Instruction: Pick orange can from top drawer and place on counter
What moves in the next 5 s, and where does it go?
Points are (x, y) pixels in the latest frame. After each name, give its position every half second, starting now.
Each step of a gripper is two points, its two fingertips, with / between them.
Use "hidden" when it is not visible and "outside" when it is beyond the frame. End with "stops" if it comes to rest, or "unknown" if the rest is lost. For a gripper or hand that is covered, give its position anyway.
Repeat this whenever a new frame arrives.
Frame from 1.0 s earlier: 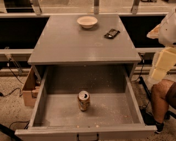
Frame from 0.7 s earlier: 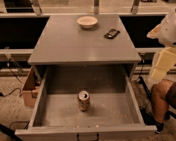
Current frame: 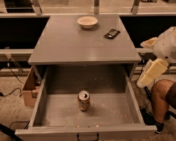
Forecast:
orange can: (84, 101) (84, 101) (84, 101) (84, 101) (84, 101) (84, 101) (84, 100) (85, 98) (86, 96) (88, 78) (83, 51)
robot gripper with yellow fingers: (139, 85)/(141, 45) (120, 87)/(124, 51) (108, 88)/(113, 51) (101, 91)/(106, 53) (96, 96)/(101, 60) (88, 105)/(93, 70) (84, 107)/(88, 77) (83, 104)/(86, 82) (81, 102)/(84, 87) (82, 85)/(87, 67) (76, 56)/(83, 39)

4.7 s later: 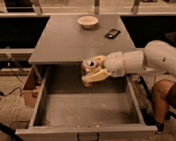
orange can: (89, 72) (80, 41) (69, 29) (60, 32) (57, 41) stops
robot gripper with yellow fingers: (83, 79)/(87, 60) (73, 45)/(80, 29) (62, 31)/(69, 19) (53, 33)/(60, 22) (49, 43)/(56, 33) (49, 43)/(56, 33) (49, 43)/(56, 33) (48, 46)/(57, 31) (53, 49)/(67, 28) (61, 52)/(81, 25) (71, 59)/(96, 25)

